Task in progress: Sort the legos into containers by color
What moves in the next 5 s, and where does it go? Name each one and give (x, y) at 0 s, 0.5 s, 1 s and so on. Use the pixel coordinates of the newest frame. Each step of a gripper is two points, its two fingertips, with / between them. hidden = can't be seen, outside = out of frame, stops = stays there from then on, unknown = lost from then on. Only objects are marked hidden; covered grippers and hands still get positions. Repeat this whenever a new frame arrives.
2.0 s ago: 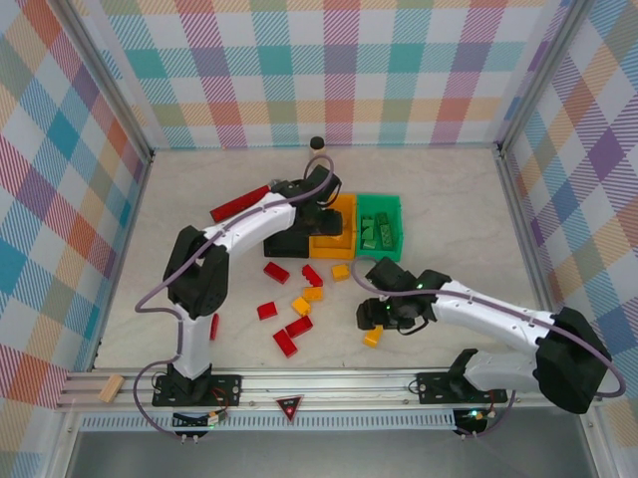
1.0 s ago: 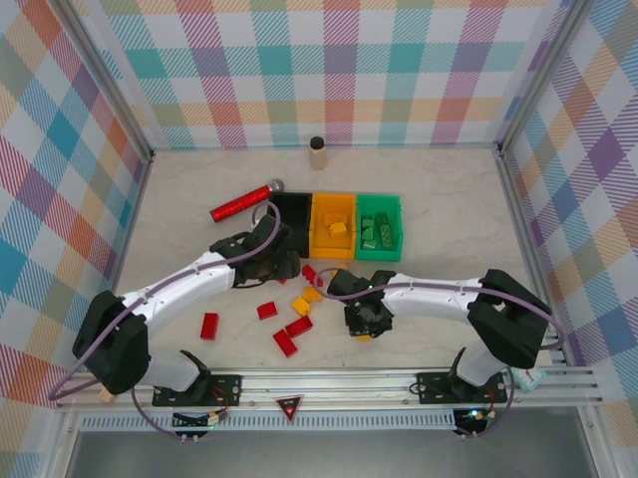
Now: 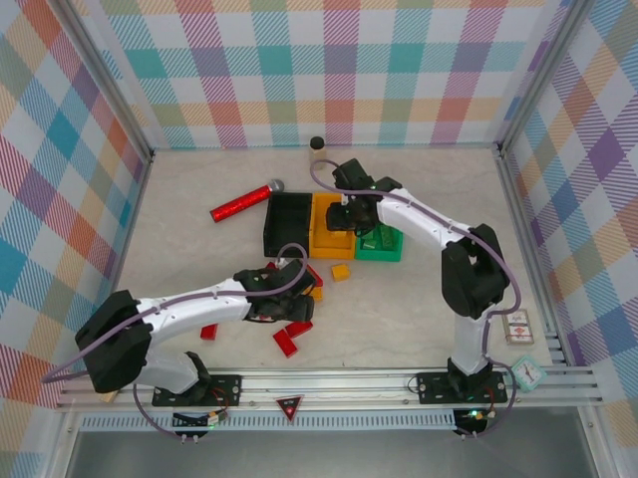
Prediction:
robot's left gripper: (285, 307)/(305, 310) (289, 304)/(309, 307) (294, 298)/(315, 303) (300, 294)/(318, 299) (294, 292)/(315, 297) (293, 300)/(310, 304) (305, 274)/(319, 277) (315, 230)/(335, 233) (289, 236)/(314, 237) (249, 270)/(274, 268) (246, 275)/(272, 272)
robot's right gripper: (332, 225)/(347, 225) (341, 239)/(357, 238) (347, 248)/(363, 247) (349, 248)/(366, 247) (350, 249)/(367, 249) (351, 250)/(368, 249) (354, 254)/(371, 253) (362, 274)/(379, 275) (320, 302)/(341, 296) (311, 297)/(330, 289) (316, 290)/(325, 285)

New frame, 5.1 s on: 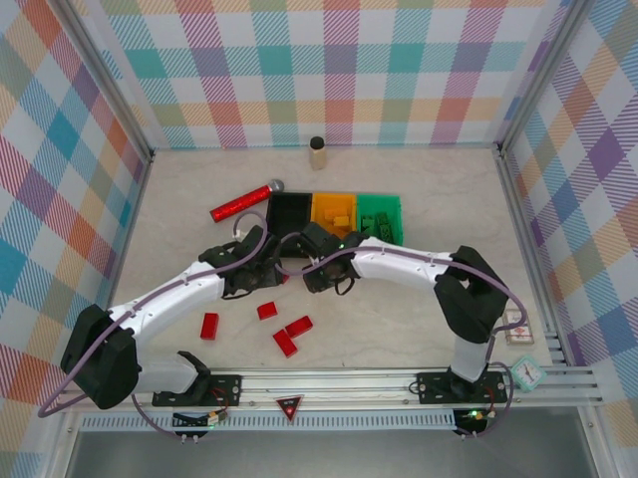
yellow lego brick: hidden hidden (340, 274) hidden hidden hidden (321, 222) stops
red lego brick: (209, 326) (209, 326) (209, 326) (209, 326) (209, 326) (209, 326) (209, 326) (210, 326) (216, 318) (243, 278) (271, 242)
robot's left gripper: (247, 276)/(273, 273) (250, 283)/(274, 278) (249, 283)/(274, 279) (249, 281)/(274, 276) (245, 281)/(270, 276) (244, 283)/(269, 278) (214, 298)/(242, 290) (194, 330)/(216, 314) (204, 332)/(223, 318) (222, 310)/(229, 303) (270, 239)/(279, 235)
robot's right gripper: (313, 282)/(323, 278) (318, 223)/(335, 220) (328, 267)/(346, 262) (330, 280)/(349, 275) (331, 274)/(344, 271) (325, 225)/(340, 222) (322, 229)/(342, 225) (330, 242)/(351, 237) (331, 244)/(352, 239) (331, 245)/(352, 240) (330, 277)/(351, 272)

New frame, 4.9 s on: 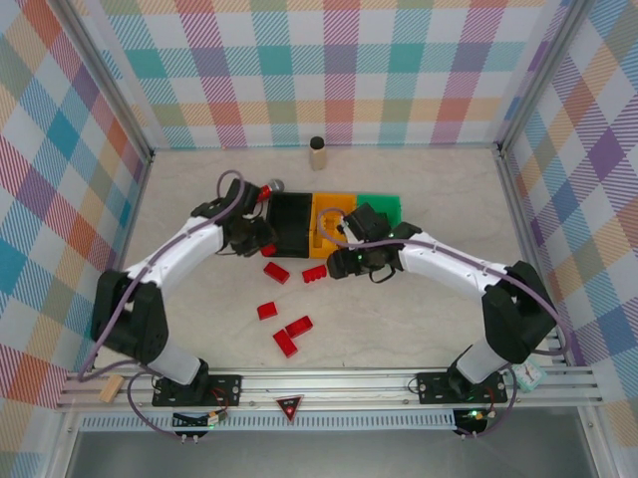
red lego brick: (265, 245) (289, 235) (285, 237) (285, 237) (285, 237) (285, 237) hidden hidden hidden (284, 238) (284, 238)
red lego brick: (299, 327) (299, 327) hidden (286, 328) (287, 328) hidden hidden hidden hidden (296, 222) (296, 222)
robot's left gripper: (262, 247)/(270, 242) (274, 234)/(294, 226) (248, 255)/(270, 246) (236, 271)/(258, 261) (235, 275)/(257, 266) (232, 276)/(253, 266) (229, 277)/(251, 266) (234, 305)/(255, 295) (249, 311)/(270, 304) (254, 307)/(276, 303) (255, 311)/(276, 309)
robot's right gripper: (333, 270)/(353, 265) (307, 316)/(328, 305) (290, 340)/(310, 326) (275, 328)/(295, 315) (277, 335)/(298, 321) (283, 331)/(293, 324) (290, 312)/(297, 307) (282, 203)/(291, 201) (278, 210)/(296, 206) (297, 231)/(315, 226) (308, 250)/(326, 244)

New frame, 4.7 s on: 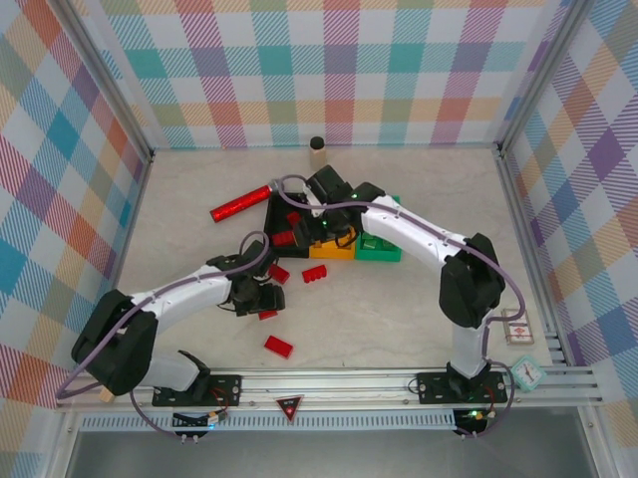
small red lego brick: (267, 311) (267, 311) (277, 279) (286, 238) (289, 237) hidden hidden hidden hidden hidden (295, 241)
red lego brick: (314, 274) (314, 274) (314, 274) (314, 274) hidden (314, 274) hidden hidden hidden hidden (282, 226)
robot's left gripper: (255, 310)/(277, 307) (255, 311)/(275, 310) (270, 284)/(289, 282) (275, 227)/(295, 225) (262, 231)/(287, 230) (237, 262)/(263, 259) (230, 283)/(255, 278) (231, 286)/(256, 281) (241, 303)/(265, 299) (259, 324)/(284, 323) (266, 338)/(293, 343)
robot's right gripper: (302, 239)/(321, 233) (310, 254)/(329, 249) (316, 258)/(335, 253) (330, 282)/(349, 277) (311, 291)/(334, 285) (300, 278)/(326, 269) (305, 281)/(330, 271) (312, 279)/(323, 274) (295, 253)/(305, 248) (281, 204)/(296, 199) (296, 227)/(314, 221)

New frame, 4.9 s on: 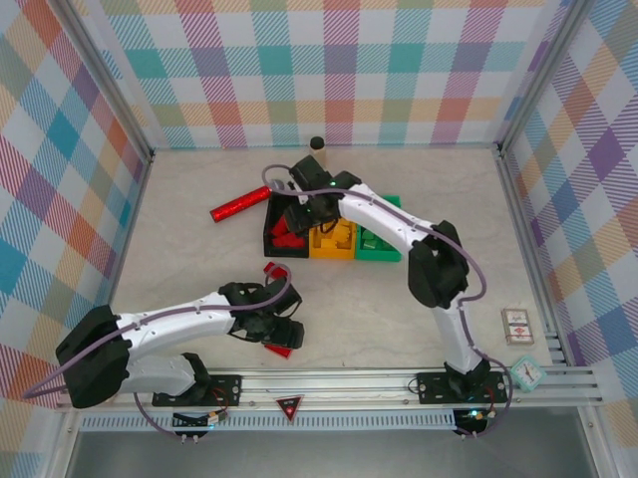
red lego brick: (279, 347) (283, 341) (288, 335) (290, 332) hidden hidden (288, 220) (288, 220) hidden hidden hidden
robot's left gripper: (268, 337)/(295, 341) (262, 342)/(289, 348) (272, 345)/(288, 350) (291, 304)/(298, 306) (285, 231)/(292, 231) (275, 222)/(302, 221) (227, 256)/(254, 249) (216, 286)/(241, 275) stops
robot's right gripper: (293, 225)/(311, 218) (301, 240)/(320, 233) (304, 247)/(323, 240) (315, 256)/(335, 249) (343, 271)/(364, 266) (322, 296)/(343, 288) (279, 292)/(299, 281) (272, 279)/(292, 268) (278, 277)/(286, 272) (270, 242)/(279, 238) (278, 223)/(297, 217)

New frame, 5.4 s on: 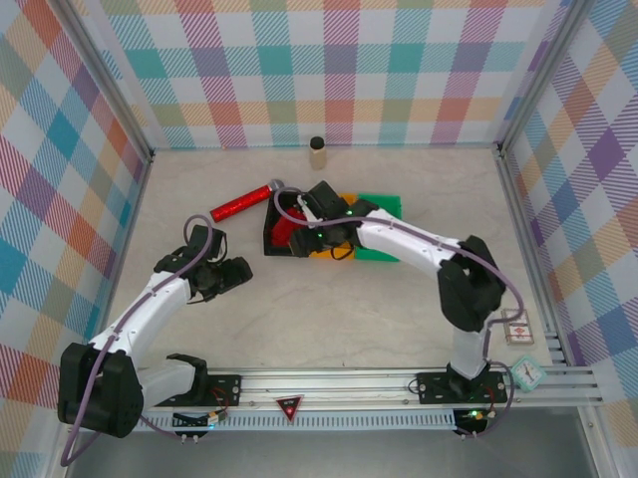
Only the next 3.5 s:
robot's left gripper: (220, 288)/(244, 275) (215, 277)/(238, 264) (184, 268)/(217, 248) (157, 259)/(190, 239) (163, 265)/(197, 250) (170, 243)/(204, 231) (196, 241)/(229, 235) (197, 238)/(230, 233)
robot's right gripper: (297, 247)/(316, 240) (344, 259)/(367, 252) (402, 231)/(443, 229) (437, 235)/(475, 241) (435, 238)/(470, 242) (418, 234)/(450, 233) stops

